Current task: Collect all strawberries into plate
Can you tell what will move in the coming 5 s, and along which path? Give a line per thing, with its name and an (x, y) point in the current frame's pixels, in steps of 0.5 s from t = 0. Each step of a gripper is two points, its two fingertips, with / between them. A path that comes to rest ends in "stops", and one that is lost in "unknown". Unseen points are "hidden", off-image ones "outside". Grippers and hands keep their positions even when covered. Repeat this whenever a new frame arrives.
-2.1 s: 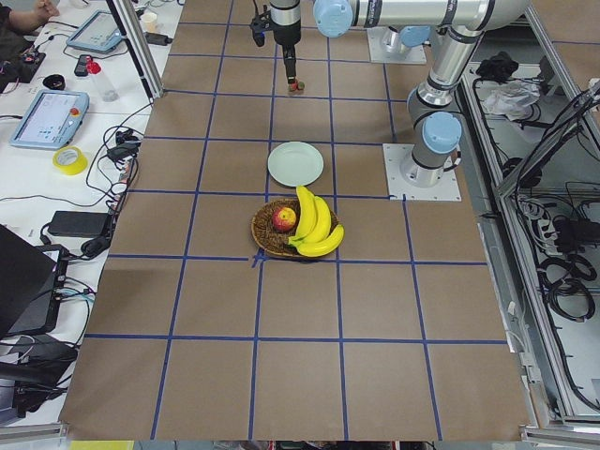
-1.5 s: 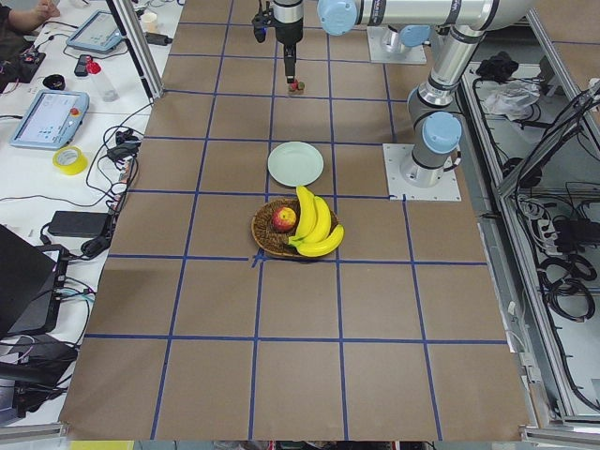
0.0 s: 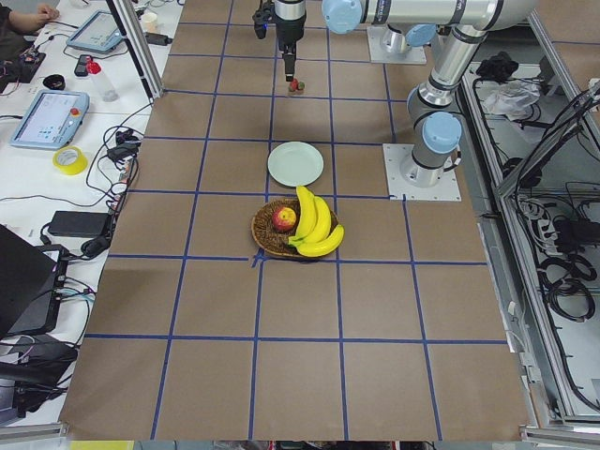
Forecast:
red strawberry: (292, 87) (292, 87) (292, 87) (292, 87) (293, 89) (294, 92) (296, 96) (301, 105) (306, 115) (311, 124) (315, 125)
robot's left gripper: (290, 82)/(289, 63) (288, 86)/(288, 66) (285, 90)/(284, 71) (283, 95)/(283, 76) (285, 99)/(285, 80) (288, 102)/(288, 83) (287, 102)/(286, 83) stops
robot's right gripper: (285, 58)/(290, 46) (286, 81)/(285, 70) (289, 87)/(281, 77) (292, 92)/(285, 83) (293, 93)/(289, 89) (291, 92)/(289, 89) (291, 101)/(290, 98) (292, 108)/(292, 104) (290, 103)/(291, 91) (292, 86)/(297, 73) (298, 87)/(307, 76)

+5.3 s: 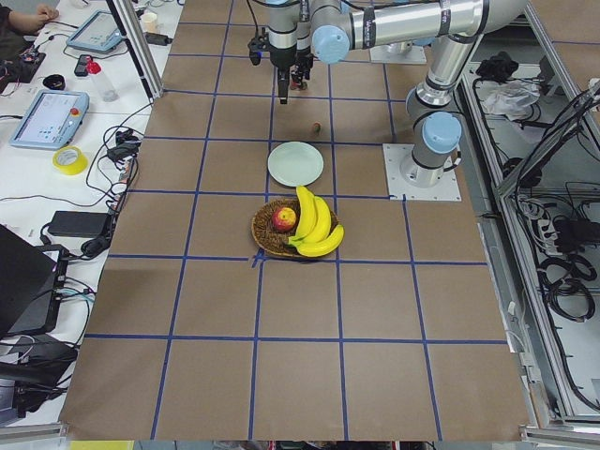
red strawberry: (303, 86) (302, 90) (301, 94) (299, 100) (297, 107) stops
red strawberry: (294, 82) hidden hidden hidden hidden hidden (294, 82) (294, 82) (290, 89) (284, 99) (281, 109)
robot's right gripper: (300, 89)/(307, 81) (301, 90)/(305, 85) (298, 93)/(301, 89) (298, 108)/(301, 104) (292, 107)/(299, 97) (282, 83)/(291, 71) (288, 83)/(296, 72) (292, 86)/(298, 78) (290, 84)/(293, 80) (284, 93)/(288, 90) (280, 113)/(285, 110)

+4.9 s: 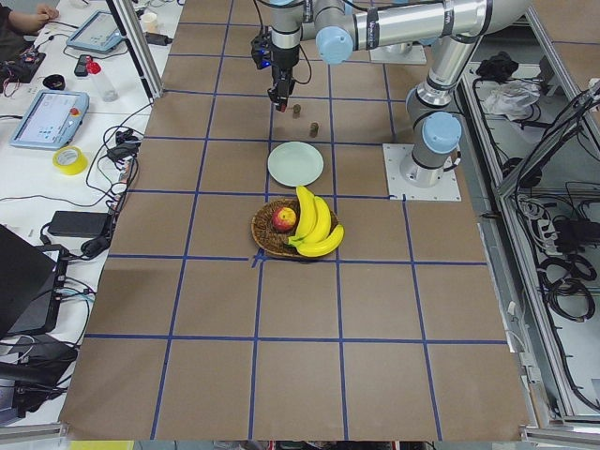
red strawberry: (296, 109) (296, 109) (296, 109) (296, 109) (296, 109) (296, 109) (296, 109) (296, 109) (296, 109) (288, 114) (280, 126)
red strawberry: (279, 107) (287, 116) (295, 125) (299, 129) stops
robot's left gripper: (284, 104)/(287, 85) (284, 105)/(287, 87) (284, 105)/(287, 86) (285, 103)/(288, 85) (289, 102)/(293, 84) (297, 101)/(303, 83) (293, 110)/(299, 92) (290, 117)/(296, 100) (294, 116)/(297, 106) (287, 114)/(288, 108) (276, 134)/(277, 128)
robot's right gripper: (279, 111)/(284, 108) (288, 119)/(295, 113) (287, 102)/(299, 90) (276, 41)/(283, 29) outside outside stops

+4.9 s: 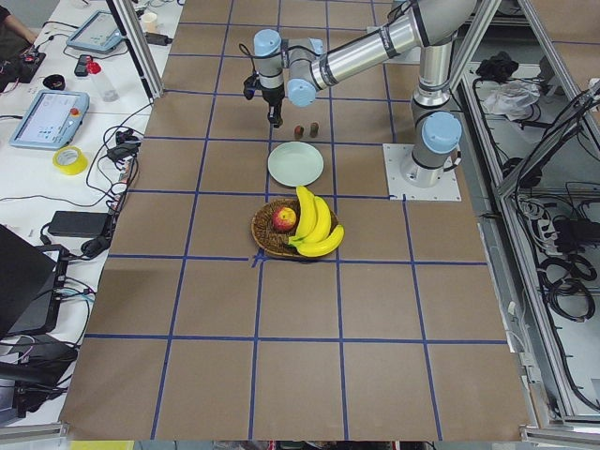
red strawberry: (277, 122) (287, 142) (297, 161) (305, 177) stops
red strawberry: (299, 129) (299, 129) (299, 129) (299, 129) (299, 129) (299, 129) (299, 129) (297, 128) (290, 124) (289, 144) (298, 162)
robot's left gripper: (277, 128)/(278, 122) (281, 164)/(282, 157) (289, 177)/(291, 163) (286, 164)/(288, 144) (289, 140)/(290, 122) (295, 134)/(296, 117) (300, 137)/(300, 121) (301, 135)/(301, 127) (293, 129)/(292, 124) (286, 149)/(286, 143) (292, 164)/(292, 154)

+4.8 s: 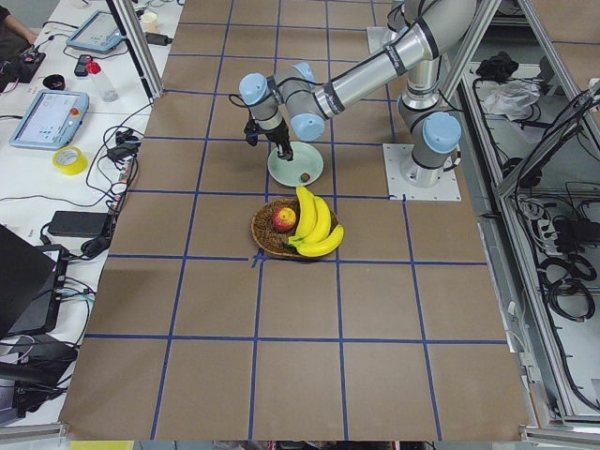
red strawberry: hidden hidden hidden hidden (314, 127) (314, 127) (306, 133) (295, 142) (286, 149) stops
red strawberry: (288, 156) (309, 169) stops
robot's left gripper: (291, 160)/(290, 153) (291, 164)/(290, 147) (293, 139)/(289, 119) (302, 125)/(300, 107) (310, 133)/(308, 115) (315, 132)/(314, 123) (307, 126)/(306, 120) (288, 131)/(287, 124) (289, 155)/(288, 147) (285, 156)/(282, 137) (274, 129)/(272, 108)

